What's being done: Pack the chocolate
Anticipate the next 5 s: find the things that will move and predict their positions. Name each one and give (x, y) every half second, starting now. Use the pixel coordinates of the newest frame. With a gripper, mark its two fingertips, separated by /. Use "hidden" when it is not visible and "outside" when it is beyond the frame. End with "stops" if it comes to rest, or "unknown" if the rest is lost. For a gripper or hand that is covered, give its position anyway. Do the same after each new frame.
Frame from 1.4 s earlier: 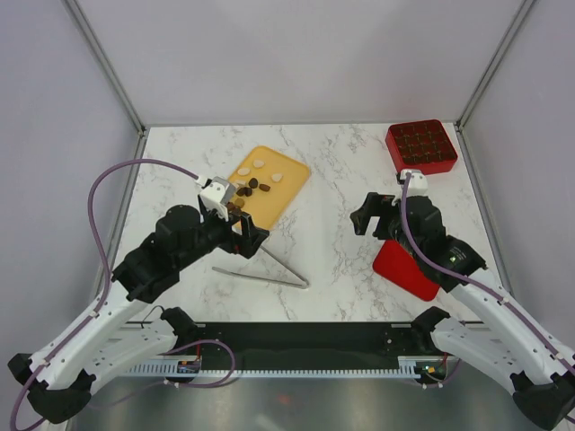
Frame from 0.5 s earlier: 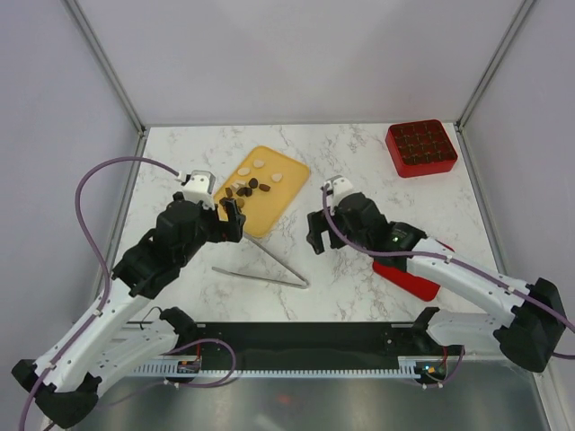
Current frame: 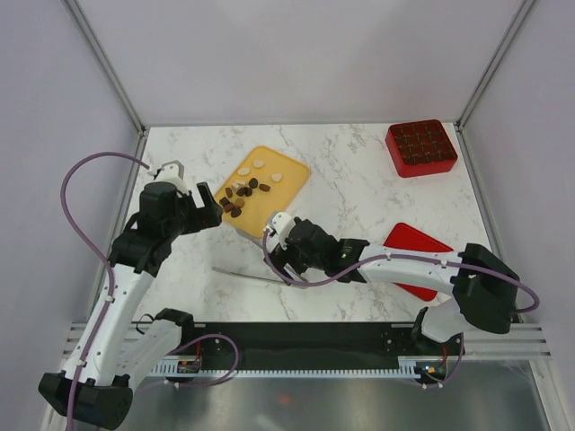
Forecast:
metal tongs: (268, 268) (266, 268) (265, 268) (264, 268) (266, 268) (268, 268) (287, 260) (293, 230) (292, 198) stops
robot's left gripper: (190, 216)/(221, 209) (187, 223)/(217, 216) (186, 224)/(217, 217) (186, 225)/(217, 218) (186, 225)/(217, 218) (186, 225)/(217, 218) (186, 225)/(217, 218) (191, 230)/(221, 224) (196, 231)/(225, 226) stops
robot's right gripper: (275, 270)/(292, 245) (267, 283)/(279, 255) (263, 282)/(273, 255) (263, 283)/(273, 258) (268, 285)/(279, 260) (270, 283)/(280, 261) (287, 274)/(298, 256) (295, 248)/(308, 235) (291, 207)/(303, 197) (290, 209)/(300, 199) (288, 208)/(295, 201)

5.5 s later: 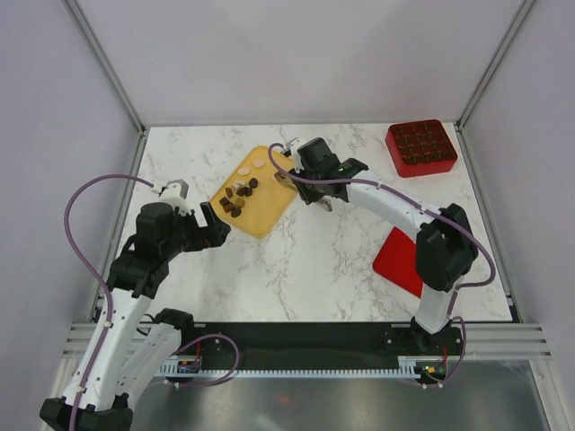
metal tongs: (303, 190) (402, 132) (440, 126) (443, 132) (441, 134) (439, 138) (439, 138) (374, 135) (322, 173) (300, 192) (296, 191)
brown oblong chocolate: (279, 177) hidden hidden hidden hidden hidden hidden hidden (435, 130) stops
robot's right gripper: (303, 197)/(309, 192) (397, 134)/(405, 134) (439, 122)/(446, 124) (437, 133)/(444, 135) (434, 136)/(442, 139) (431, 140)/(440, 143) (431, 141)/(441, 144) (373, 135)/(384, 135) (313, 187)/(324, 183) (297, 200)/(309, 193) (293, 199)/(304, 193)

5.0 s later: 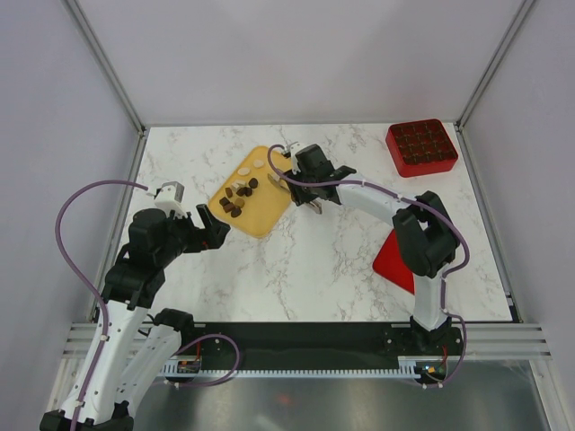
metal tongs: (296, 191) (297, 190) (337, 161) (400, 142) (430, 134) (427, 137) (426, 140) (426, 138) (417, 133) (344, 150) (300, 172)
white heart chocolate: (277, 177) (278, 177) (320, 143) hidden hidden hidden hidden hidden hidden hidden (420, 132)
robot's right gripper: (294, 198)/(304, 193) (297, 196)/(305, 191) (330, 169)/(338, 166) (412, 134)/(422, 135) (425, 140)/(434, 142) (420, 143)/(429, 146) (421, 144)/(430, 147) (420, 142)/(432, 145) (416, 138)/(428, 141) (339, 158)/(351, 156) (298, 179)/(310, 172)

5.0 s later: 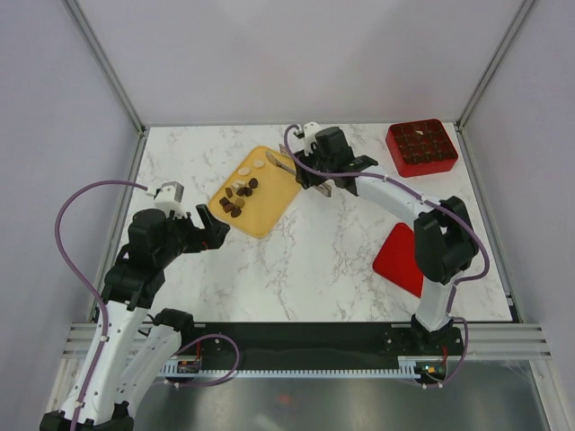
metal tongs: (300, 171) (288, 178) (280, 179) (287, 176) (323, 157) (392, 139) (415, 139) (415, 141) (411, 139) (405, 137) (363, 156)
white heart chocolate: (259, 163) (259, 163) (259, 163) (266, 160) (306, 139) hidden hidden hidden hidden hidden hidden
robot's right gripper: (298, 179)/(310, 172) (283, 188)/(294, 180) (277, 187)/(287, 180) (282, 186)/(289, 181) (296, 173)/(303, 169) (390, 141)/(399, 141) (411, 141)/(420, 142) (411, 145)/(420, 146) (408, 146)/(420, 148) (405, 142)/(418, 144) (333, 158)/(345, 156)

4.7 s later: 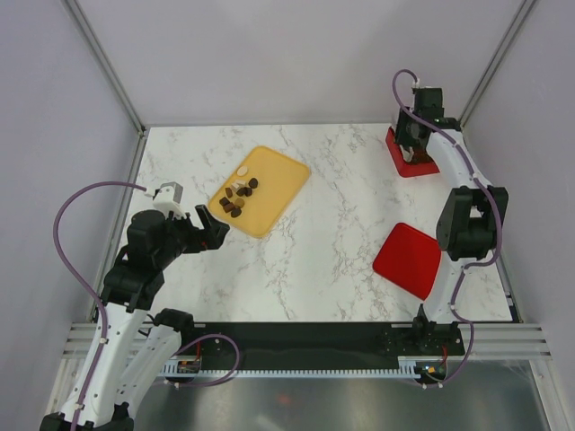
metal tongs: (403, 136) (342, 167) (280, 197) (283, 197) (278, 196) (281, 192) (316, 167) (406, 141) stops
dark heart chocolate: (253, 183) (253, 183) (253, 183) (253, 183) (253, 183) (259, 177) (281, 153) hidden hidden hidden hidden
robot's right gripper: (396, 140)/(408, 142) (307, 184)/(318, 180) (278, 205)/(288, 197) (281, 204)/(291, 196) (276, 204)/(286, 196) (277, 201)/(285, 195) (324, 162)/(332, 159) (404, 138)/(413, 139) (404, 144)/(413, 145) (400, 146)/(409, 148) (399, 146)/(410, 148)

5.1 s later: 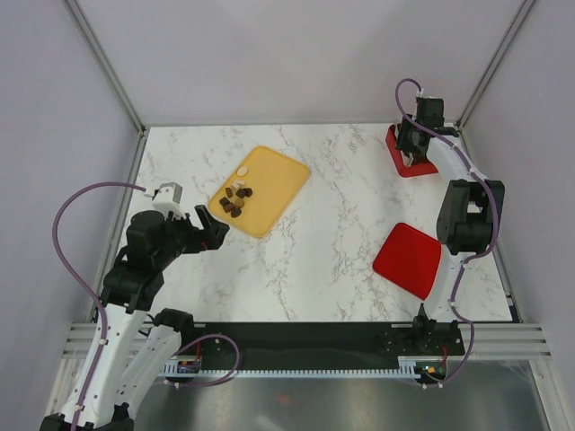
metal tongs: (404, 144) (350, 158) (303, 174) (275, 194) (278, 199) (311, 185) (344, 171) (383, 158) (416, 152) (444, 148) (440, 146)
dark brown oval chocolate: (248, 192) (248, 192) (248, 192) (248, 192) (254, 189) (291, 171) (327, 152) (361, 136) hidden hidden hidden
robot's right gripper: (398, 146)/(410, 148) (369, 139)/(381, 139) (295, 183)/(305, 179) (273, 202)/(284, 197) (273, 209)/(283, 204) (274, 208)/(281, 205) (304, 190)/(310, 188) (403, 160)/(410, 162) (435, 148)/(442, 150) (437, 152)/(444, 155) (434, 153)/(444, 157)

